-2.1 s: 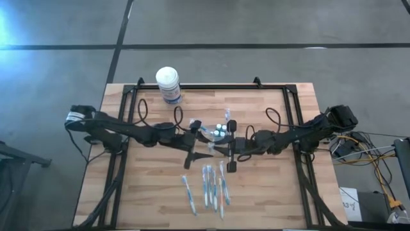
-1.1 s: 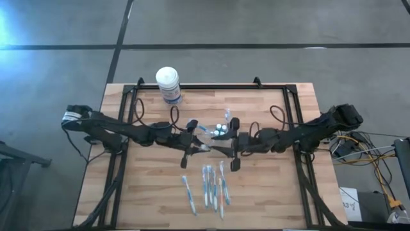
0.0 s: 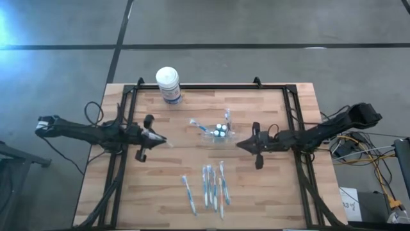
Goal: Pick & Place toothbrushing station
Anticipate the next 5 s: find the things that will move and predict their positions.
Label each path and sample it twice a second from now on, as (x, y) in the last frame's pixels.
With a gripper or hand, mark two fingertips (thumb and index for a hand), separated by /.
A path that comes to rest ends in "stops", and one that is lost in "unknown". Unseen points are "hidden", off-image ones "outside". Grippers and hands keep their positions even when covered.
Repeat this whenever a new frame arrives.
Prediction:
wrapped blue toothbrush: (159, 138) (159, 138) (159, 138) (171, 135) (187, 130) (201, 127) (204, 127) (206, 127) (205, 127) (201, 129) (199, 131)
robot's left gripper: (164, 138)/(164, 139) (164, 138)/(164, 139) (164, 139)/(164, 140) (168, 130)/(167, 131) (186, 126)/(186, 127) (205, 124)/(205, 124) (211, 124)/(211, 125) (211, 125)/(211, 126) (211, 125)/(212, 129) (207, 120)/(210, 130) (183, 116)/(184, 127)

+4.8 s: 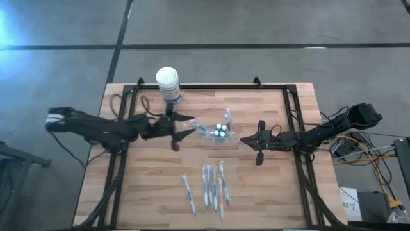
robot's left gripper: (195, 116)/(197, 127) (181, 119)/(181, 130) (197, 123)/(198, 132) (200, 126)/(202, 134) (193, 119)/(194, 128) (166, 125)/(166, 132) (166, 135)/(166, 135) (166, 135)/(166, 135) (165, 135)/(165, 136) stops
robot's right gripper: (240, 140)/(240, 140) (240, 140)/(240, 139) (240, 140)/(240, 139) (240, 140)/(240, 139) (240, 140)/(240, 140) (240, 140)/(240, 140) (239, 140)/(239, 140) (233, 148)/(233, 148) (235, 163)/(235, 163) (225, 175)/(227, 172) (221, 174)/(227, 168)

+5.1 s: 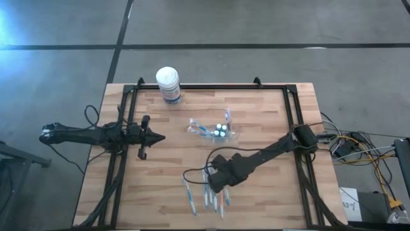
wrapped blue toothbrush: (225, 184) (227, 184) (229, 184) (233, 180) (237, 164) (233, 147) (233, 131) (235, 125) (232, 126) stops
robot's right gripper: (219, 175)/(225, 169) (221, 176)/(226, 171) (227, 177)/(230, 172) (228, 177)/(229, 176) (223, 160)/(223, 159) (218, 144)/(218, 144) (230, 124)/(230, 123) (232, 121)/(232, 121) (231, 124)/(231, 124) (230, 128)/(231, 127) (230, 129)/(235, 124)

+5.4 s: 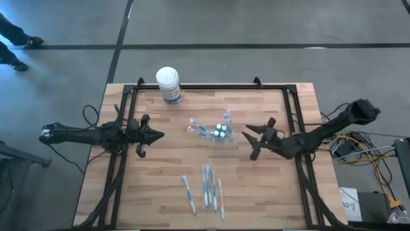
robot's left gripper: (165, 135)/(165, 135) (165, 138)/(165, 138) (165, 138)/(165, 138) (166, 129)/(166, 130) (170, 137)/(170, 137) (170, 138)/(170, 138) (170, 140)/(170, 140) (170, 140)/(170, 140) (171, 143)/(171, 143) (175, 143)/(174, 147) (179, 159)/(177, 164)
robot's right gripper: (242, 132)/(245, 127) (251, 138)/(251, 137) (256, 136)/(256, 136) (262, 134)/(262, 134) (260, 133)/(260, 133) (260, 132)/(260, 132) (261, 129)/(261, 129) stops

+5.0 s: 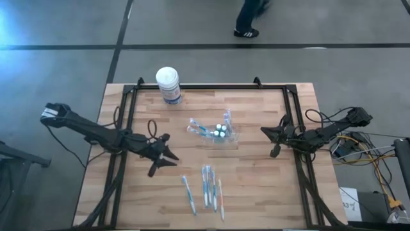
wrapped blue and white toothbrush: (190, 195) (190, 195) (190, 195) (190, 195) (190, 195) (189, 193) (187, 178) (196, 161) (202, 153) stops
human hand on the right: outside outside outside outside outside outside (141, 17)/(144, 24) (75, 71)/(80, 76) (22, 150)/(28, 153) (6, 152)/(14, 154) (13, 95)/(20, 94)
robot's left gripper: (179, 159)/(177, 164) (183, 165)/(181, 170) (180, 174)/(178, 177) (183, 188)/(181, 192) (191, 188)/(186, 194) (190, 184)/(186, 188) (183, 174)/(183, 174) (195, 154)/(195, 154) (197, 146)/(197, 146) stops
robot's right gripper: (260, 128)/(260, 128) (261, 127)/(261, 127) (260, 127)/(260, 127) (259, 127)/(259, 127) (259, 128)/(259, 127) (257, 133)/(257, 133) (249, 144)/(249, 144) (226, 153)/(226, 151) (212, 158)/(212, 148) (204, 162)/(204, 153) (201, 157)/(202, 147)

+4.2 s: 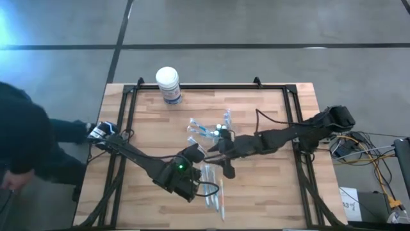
human hand on the right: (3, 187)/(10, 190) (9, 129)/(16, 130) (15, 72)/(23, 70) (48, 40)/(56, 42) (31, 39)/(41, 42) outside outside outside outside outside outside
robot's left gripper: (197, 144)/(197, 144) (198, 144)/(198, 144) (198, 145)/(198, 145) (200, 146)/(200, 146) (199, 148)/(197, 150) (173, 142)/(175, 149) (180, 149)/(181, 156) (190, 146)/(191, 156) (199, 150)/(198, 160) (201, 148)/(201, 156) (201, 150)/(201, 151)
robot's right gripper: (208, 162)/(208, 152) (203, 161)/(202, 151) (201, 156)/(201, 148) (201, 150)/(201, 150) (202, 150)/(202, 150) (201, 151)/(201, 151) (198, 153)/(197, 152) (197, 152)/(197, 151) (196, 153)/(196, 152) (196, 154)/(196, 153) (197, 156)/(196, 149)

